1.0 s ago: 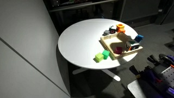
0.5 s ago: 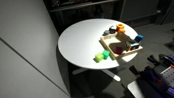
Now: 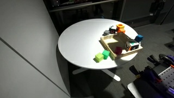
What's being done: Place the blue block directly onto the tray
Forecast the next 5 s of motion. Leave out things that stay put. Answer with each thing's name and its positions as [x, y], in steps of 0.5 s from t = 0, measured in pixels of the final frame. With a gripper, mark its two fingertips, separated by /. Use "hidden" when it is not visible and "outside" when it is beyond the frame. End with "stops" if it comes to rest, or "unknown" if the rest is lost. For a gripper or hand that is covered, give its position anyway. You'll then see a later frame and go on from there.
blue block: [139, 38] [139, 38] [139, 38] [139, 38] [139, 38] [139, 38] [139, 38] [139, 38] [139, 38] [138, 37] [137, 34]
robot gripper: [151, 17]/[158, 14] [145, 22]/[152, 18] [141, 27]/[149, 24] [140, 30]/[147, 26] [140, 31]/[147, 27] [139, 32]/[146, 29] [137, 35]/[144, 31] [137, 38]/[144, 34] [137, 39]/[142, 36] [137, 38]/[141, 35] [136, 35]/[140, 32]

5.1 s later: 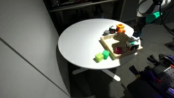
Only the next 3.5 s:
blue block: [137, 34] [134, 29] [128, 28] [125, 34] [122, 38] stops
robot gripper: [135, 34]/[140, 32] [132, 30]/[136, 28] [126, 28]/[130, 26] [124, 33]/[128, 32] [123, 35]/[130, 31] [124, 34]/[131, 30] [126, 33]/[133, 29] [127, 32]/[134, 28]

